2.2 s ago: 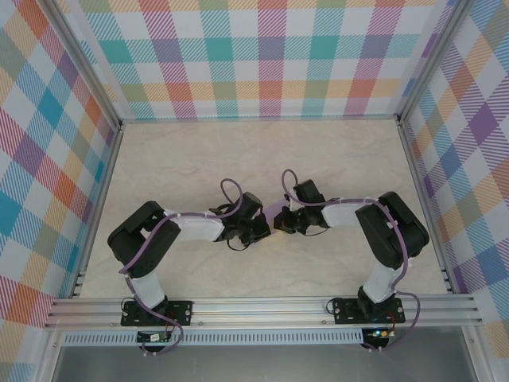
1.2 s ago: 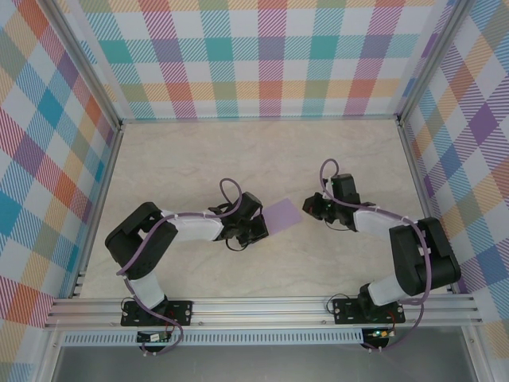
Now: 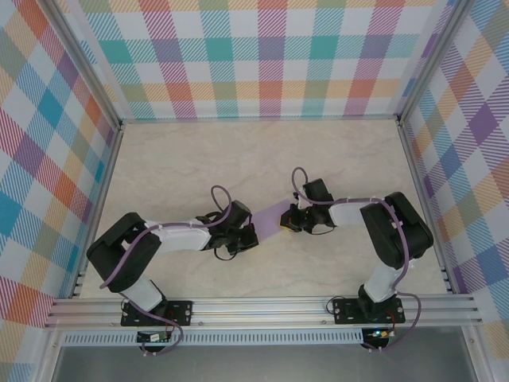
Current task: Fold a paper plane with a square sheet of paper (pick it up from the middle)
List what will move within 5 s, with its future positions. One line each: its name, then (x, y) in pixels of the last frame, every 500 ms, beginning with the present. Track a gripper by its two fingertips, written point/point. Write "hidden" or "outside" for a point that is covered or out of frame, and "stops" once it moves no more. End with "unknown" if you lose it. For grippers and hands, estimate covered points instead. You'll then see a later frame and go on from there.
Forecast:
robot's left gripper: (255, 244)/(255, 244) (247, 239)/(247, 239) (269, 226)/(269, 226) (267, 230)/(267, 230) (249, 238)/(249, 238) (220, 214)/(235, 203) (204, 227)/(227, 212) (207, 226)/(230, 212) (213, 228)/(236, 214) (220, 230)/(242, 217) (211, 231)/(232, 214)
robot's right gripper: (281, 224)/(281, 224) (283, 221)/(283, 221) (283, 221)/(283, 221) (283, 221)/(283, 221) (283, 221)/(283, 221) (261, 204)/(265, 205) (247, 222)/(251, 222) (265, 230)/(275, 227) (275, 219)/(289, 219) (263, 214)/(275, 215) (252, 240)/(273, 232)

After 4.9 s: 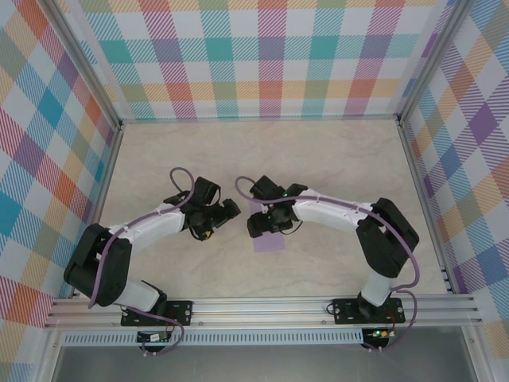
robot's left gripper: (213, 230)/(235, 214) (206, 235)/(227, 218) (206, 236)/(227, 219) (206, 236)/(227, 219) (206, 236)/(227, 219) (206, 236)/(227, 219) (212, 234)/(231, 218) (239, 228)/(245, 223) (254, 235)/(256, 233) stops
robot's right gripper: (255, 231)/(274, 226) (253, 249)/(275, 238) (255, 247)/(274, 238) (254, 245)/(274, 238) (254, 245)/(275, 238) (254, 245)/(275, 238) (257, 244)/(275, 238) (259, 239)/(275, 238) (260, 238)/(275, 237) (260, 226)/(273, 226) (267, 226)/(275, 227)

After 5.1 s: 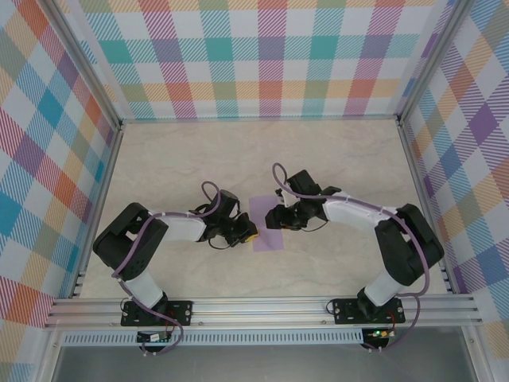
robot's left gripper: (257, 235)/(258, 234) (258, 234)/(258, 234) (258, 233)/(259, 233) (265, 226)/(267, 224) (268, 226)/(270, 224) (269, 225)/(271, 224) (269, 227)/(270, 226) stops
robot's right gripper: (267, 226)/(276, 227) (260, 237)/(268, 235) (272, 230)/(273, 230) (277, 226)/(277, 226) stops

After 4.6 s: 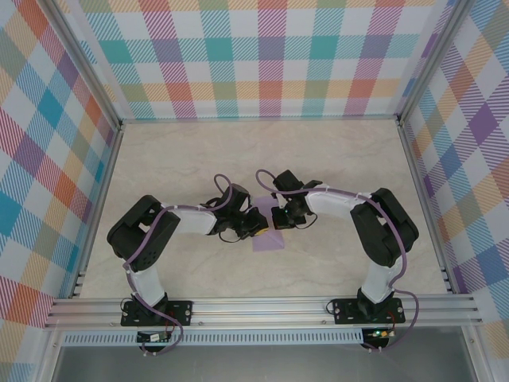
robot's right gripper: (278, 226)/(278, 226) (278, 226)/(278, 226) (278, 226)/(278, 226) (277, 224)/(283, 223) (276, 230)/(277, 230) (273, 239)/(273, 239) (277, 241)/(277, 241) stops

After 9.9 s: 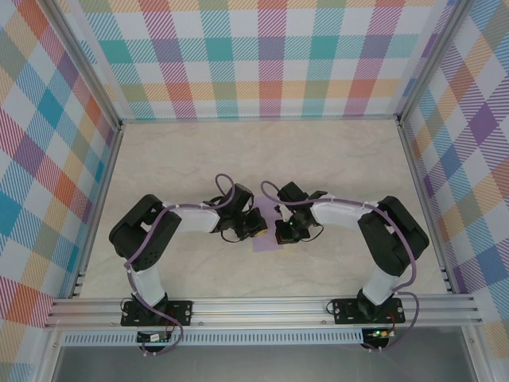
robot's left gripper: (265, 229)/(265, 229) (266, 229)/(267, 229) (273, 234)/(274, 233) (271, 235)/(272, 234) (257, 224)/(257, 223) (251, 209)/(251, 209) (258, 224)/(258, 224) (261, 226)/(261, 226) (260, 226)/(260, 226) (261, 226)/(261, 226) (251, 220)/(267, 211)
robot's right gripper: (280, 242)/(280, 242) (280, 242)/(280, 242) (280, 242)/(280, 242) (280, 242)/(280, 242) (280, 242)/(280, 242) (279, 243)/(279, 243) (270, 240)/(270, 240) (266, 232)/(266, 232) (269, 238)/(269, 238) (284, 251)/(284, 251) (272, 217)/(280, 218)

